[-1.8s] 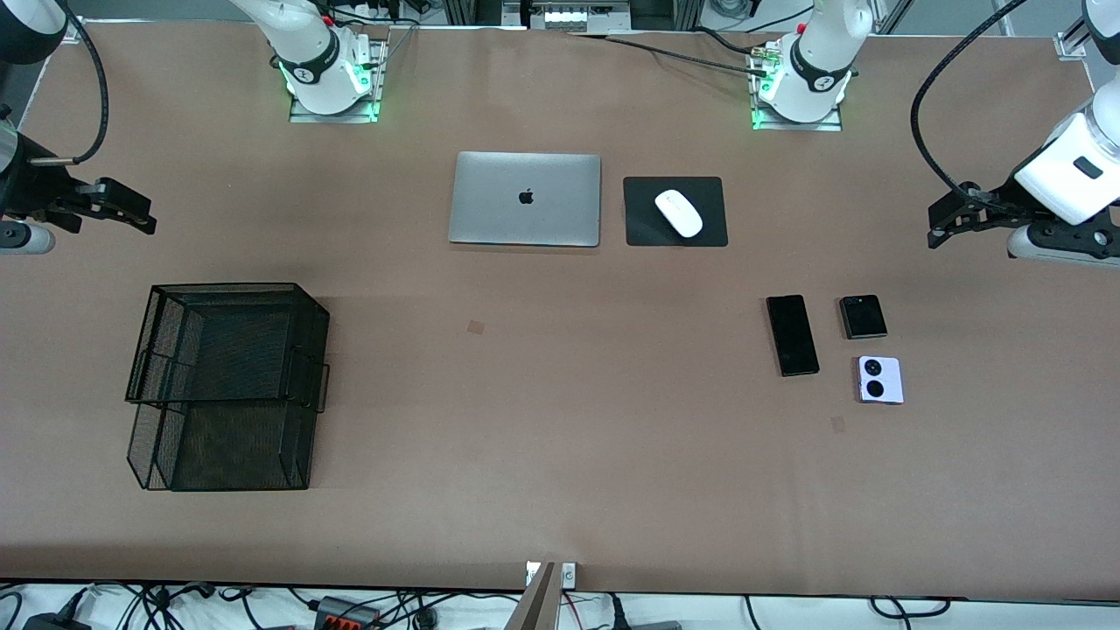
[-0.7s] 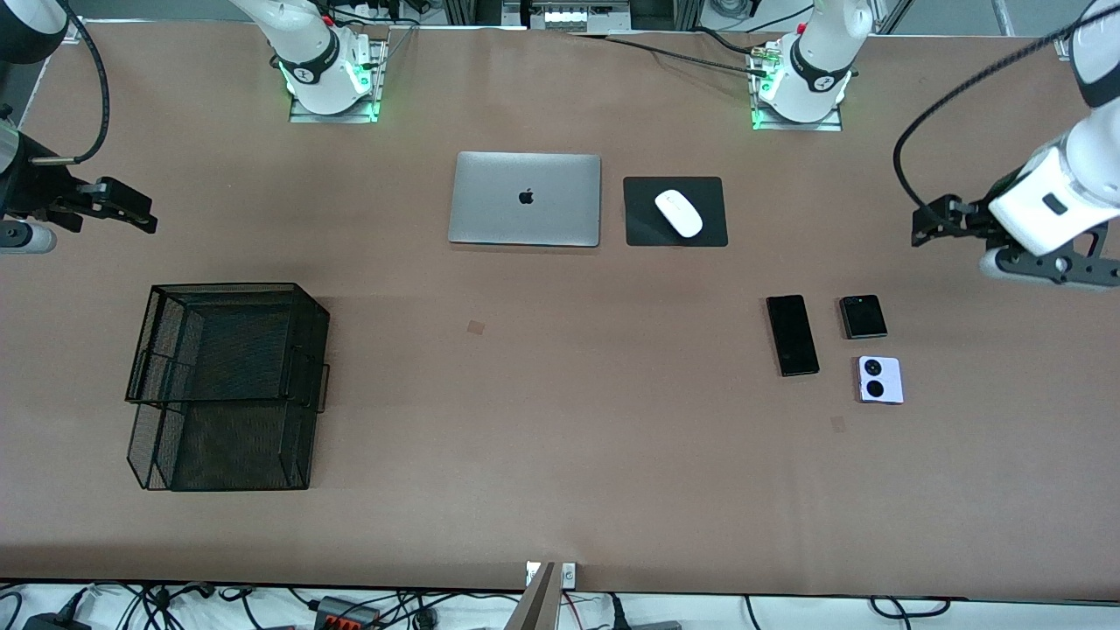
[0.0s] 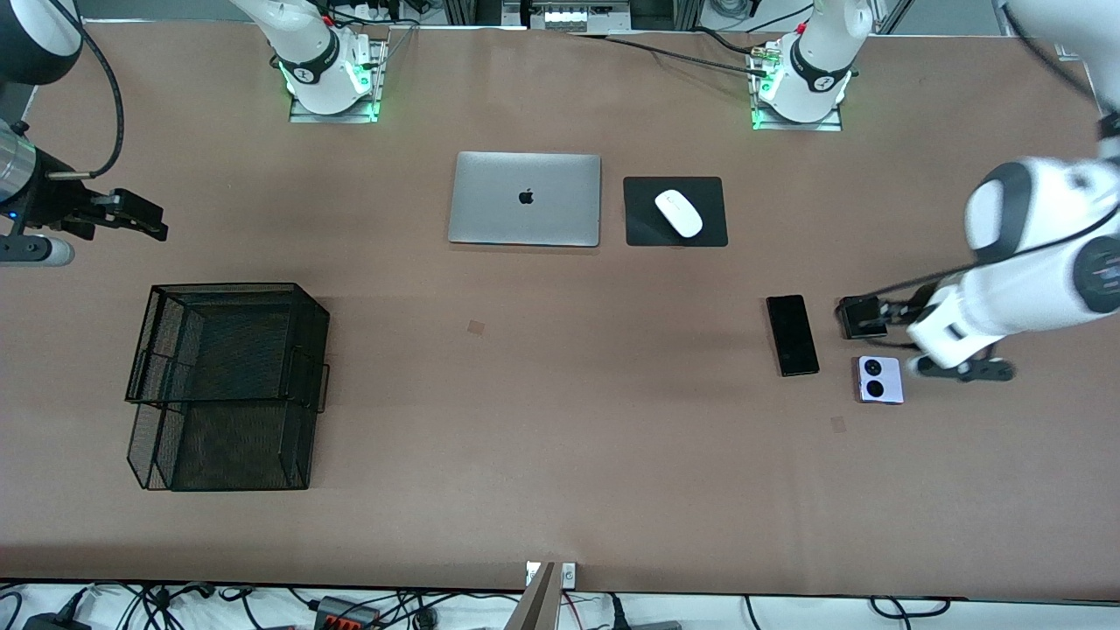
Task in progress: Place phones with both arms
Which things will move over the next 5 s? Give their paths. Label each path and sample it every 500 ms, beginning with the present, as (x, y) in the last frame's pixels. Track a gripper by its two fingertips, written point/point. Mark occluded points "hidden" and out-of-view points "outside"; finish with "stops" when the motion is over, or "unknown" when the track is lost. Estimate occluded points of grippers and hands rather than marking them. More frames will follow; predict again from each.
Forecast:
long black smartphone: (793, 334) (793, 334) (793, 334) (761, 334) (706, 334) (648, 334) (586, 333) stops
robot's left gripper: (859, 319)/(914, 322) (781, 352)/(827, 355) (770, 347)/(814, 349) (773, 348)/(809, 348) (720, 353)/(760, 358) (591, 338)/(629, 344) (555, 341)/(597, 347) (661, 357)/(711, 356) (818, 373)/(873, 370) (857, 381)/(907, 384) (853, 378)/(902, 381)
robot's right gripper: (93, 233)/(160, 234) (98, 241)/(165, 242) (99, 241)/(166, 242) (100, 242)/(166, 243) (108, 246)/(173, 246) (129, 262)/(194, 260) (161, 286)/(221, 283) (181, 293)/(240, 289) (304, 315)/(359, 299) (441, 324)/(489, 306) (504, 323)/(551, 313)

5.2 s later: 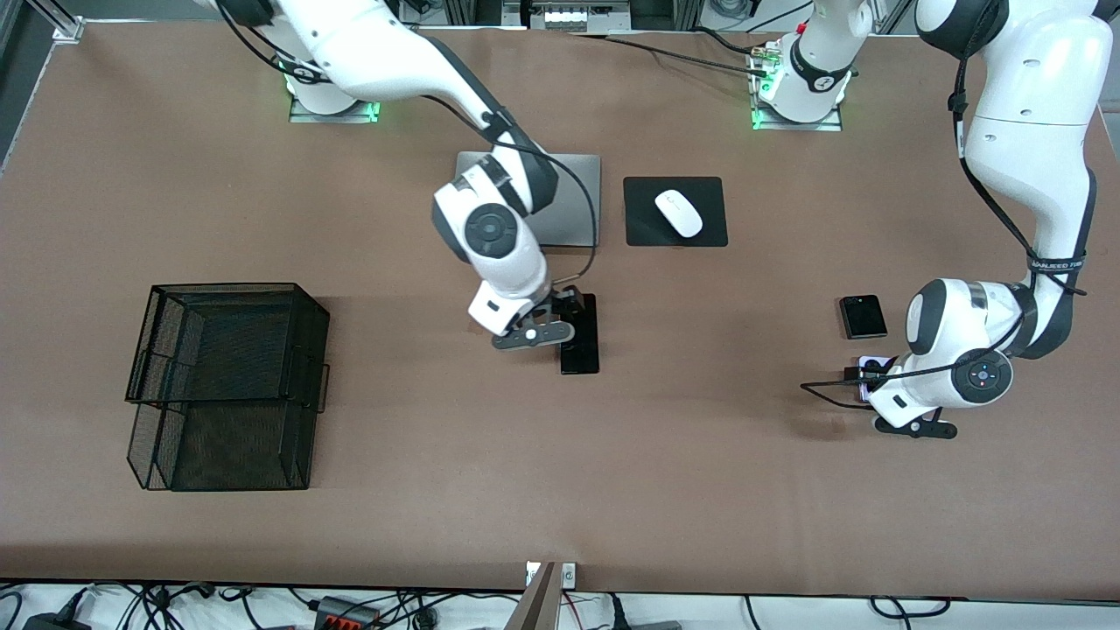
long black smartphone: (579, 333) (579, 333) (579, 333) (579, 333) (568, 338) (463, 364) (310, 362) (269, 346) (247, 338) stops
lavender folded flip phone: (880, 380) (880, 380) (879, 380) (877, 383) (883, 387) (846, 384) (690, 348) (601, 332) (553, 324) stops
robot's left gripper: (853, 377)/(901, 380) (855, 377)/(902, 380) (855, 378)/(895, 381) (854, 382)/(894, 385) (857, 385)/(900, 389) (823, 382)/(867, 388) (671, 345)/(712, 352) (543, 325)/(580, 329) (537, 320)/(580, 324) (645, 319)/(694, 321) (777, 331)/(834, 336)
robot's right gripper: (520, 322)/(567, 315) (546, 322)/(591, 320) (551, 324)/(595, 323) (552, 327)/(594, 324) (548, 330)/(585, 329) (442, 345)/(486, 349) (294, 347)/(341, 350) (221, 323)/(268, 325) (227, 314)/(272, 316) (220, 330)/(273, 333) (247, 333)/(302, 331)

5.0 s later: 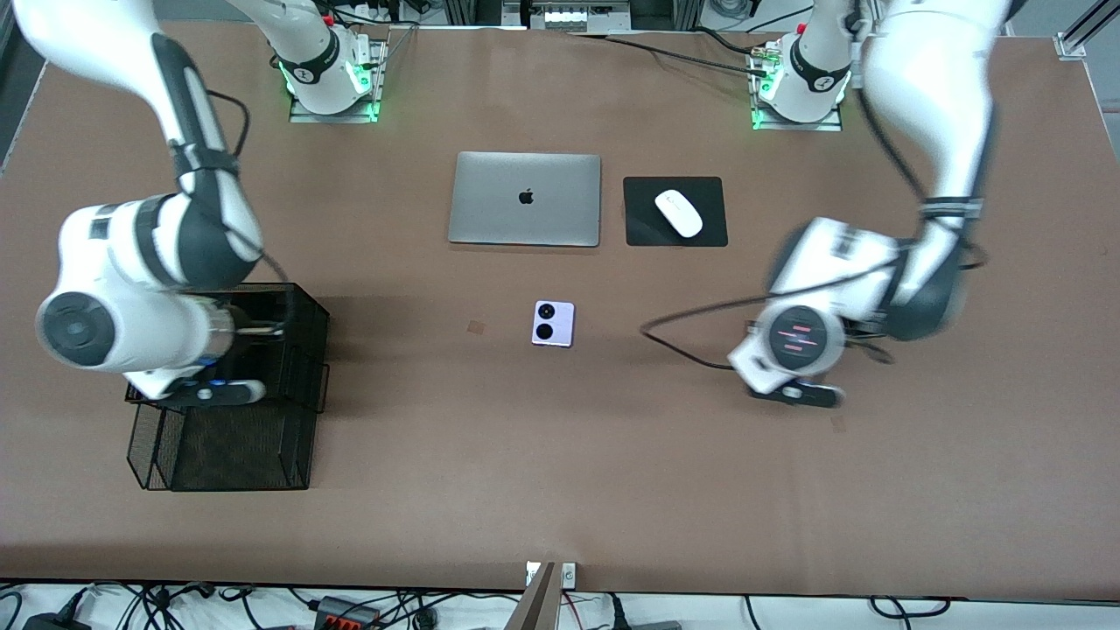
lavender folded flip phone: (553, 324) (553, 324) (553, 324) (553, 324) (553, 324) (553, 324) (538, 337) (481, 345) (338, 339) (196, 334) (168, 341)
black folded flip phone: hidden hidden (863, 317) (863, 317) (863, 317) (863, 317) (862, 317) (859, 318) (851, 320) (837, 323) (695, 326)
robot's left gripper: (770, 330)/(827, 335) (835, 322)/(895, 326) (857, 329)/(912, 336) (855, 313)/(903, 315) (839, 318)/(884, 321) (837, 320)/(881, 323) (843, 322)/(887, 325) (839, 318)/(883, 320) (845, 320)/(881, 321) (813, 325)/(853, 329) (669, 326)/(707, 327)
robot's right gripper: (242, 333)/(297, 332) (381, 334)/(433, 329) (500, 312)/(547, 316) (525, 309)/(569, 315) (531, 317)/(574, 325) (529, 320)/(572, 328) (531, 328)/(569, 335) (457, 351)/(501, 354) (285, 348)/(335, 345) (170, 335)/(219, 334) (147, 342)/(191, 341)

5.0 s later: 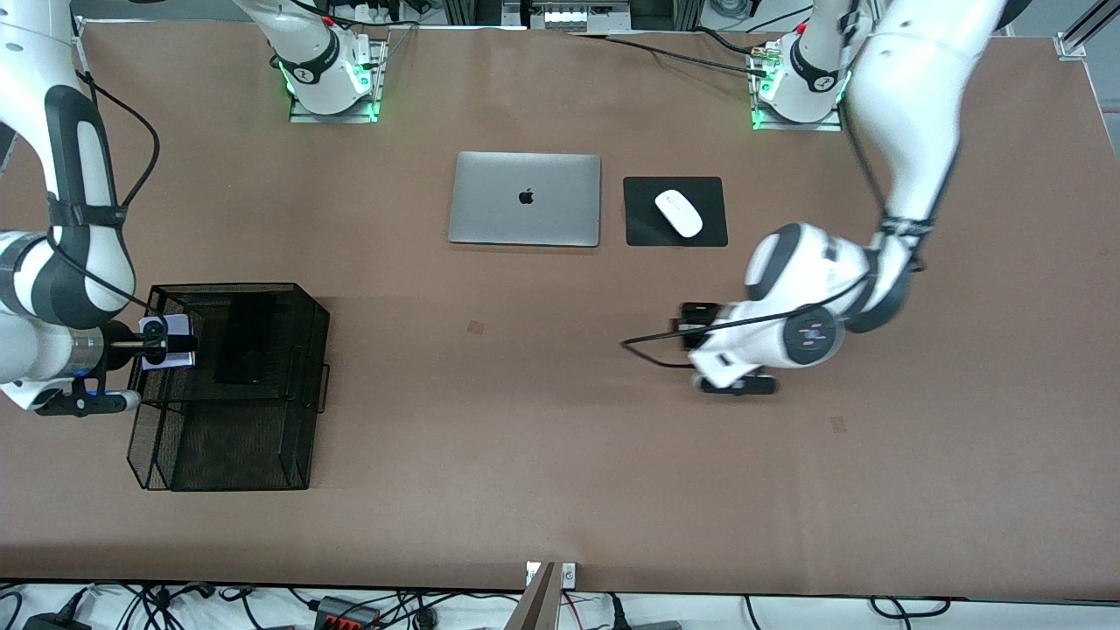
black folded flip phone: (700, 326) (597, 336) (558, 327) stops
robot's left gripper: (676, 326)/(715, 328) (576, 336)/(611, 337) (537, 328)/(570, 328) (530, 325)/(570, 325) (634, 344)/(683, 347) (798, 335)/(858, 344) (926, 274)/(991, 277) (923, 243)/(991, 250) (925, 258)/(994, 268) stops
robot's right gripper: (146, 341)/(191, 340) (154, 344)/(199, 343) (144, 351)/(199, 350) (205, 354)/(262, 346) (267, 353)/(322, 339) (391, 367)/(440, 348) (488, 347)/(534, 338) (512, 333)/(556, 326) (519, 334)/(563, 326) (529, 329)/(573, 322) (532, 331)/(568, 324)

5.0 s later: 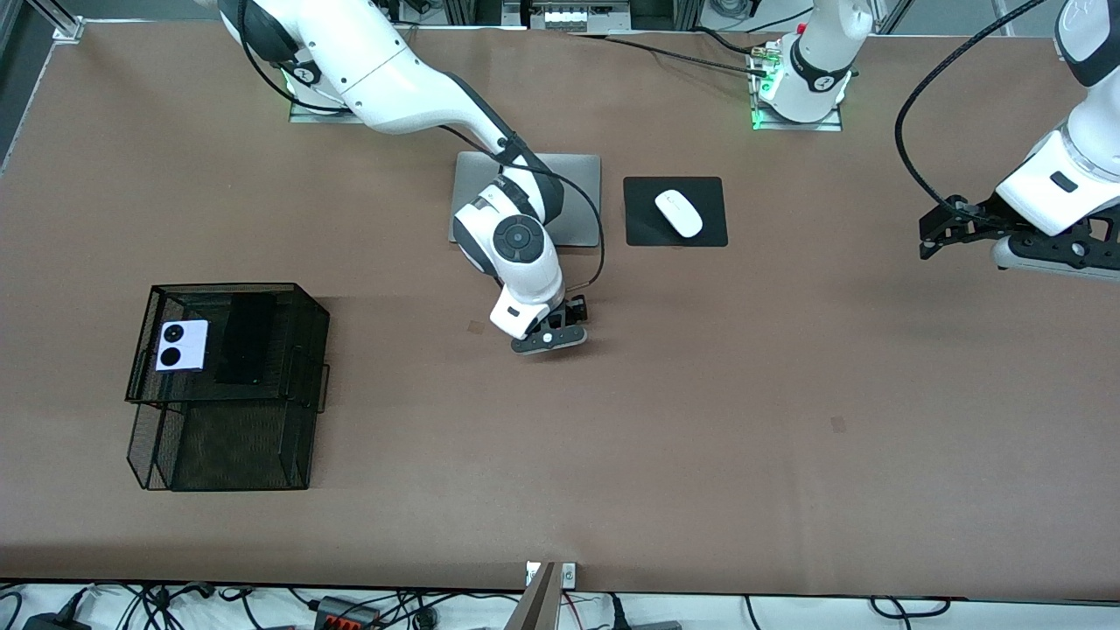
black folded flip phone: (560, 320) (516, 345) (373, 381) (233, 417) (224, 425) stops
robot's right gripper: (532, 331)/(569, 324) (483, 361)/(524, 358) (313, 390)/(360, 395) (216, 414)/(262, 418) (207, 441)/(253, 441) (204, 433)/(248, 433) (185, 427)/(238, 428) (129, 443)/(190, 445) (103, 372)/(169, 375) (91, 264)/(160, 268) (82, 216)/(153, 221)

